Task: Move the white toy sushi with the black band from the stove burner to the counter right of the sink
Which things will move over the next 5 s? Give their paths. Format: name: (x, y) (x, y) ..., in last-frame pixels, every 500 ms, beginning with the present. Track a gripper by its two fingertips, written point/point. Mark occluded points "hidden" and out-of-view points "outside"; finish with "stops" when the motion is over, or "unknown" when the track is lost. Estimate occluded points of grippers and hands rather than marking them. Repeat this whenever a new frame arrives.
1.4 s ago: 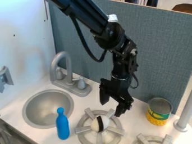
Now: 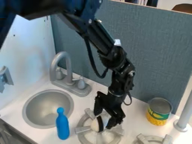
white toy sushi with black band: (100, 124) (100, 125) (100, 125) (96, 118) (88, 107) (77, 99) (73, 98) (80, 101) (85, 102) stops
black robot gripper: (96, 115)/(108, 128) (97, 118)/(109, 130) (99, 119)/(107, 129) (95, 113)/(104, 121) (87, 103)/(96, 109) (75, 94)/(84, 101) (71, 93)/(80, 100) (78, 96)/(86, 102) (83, 96)/(92, 103) (80, 94)/(92, 101) (76, 92)/(91, 100)

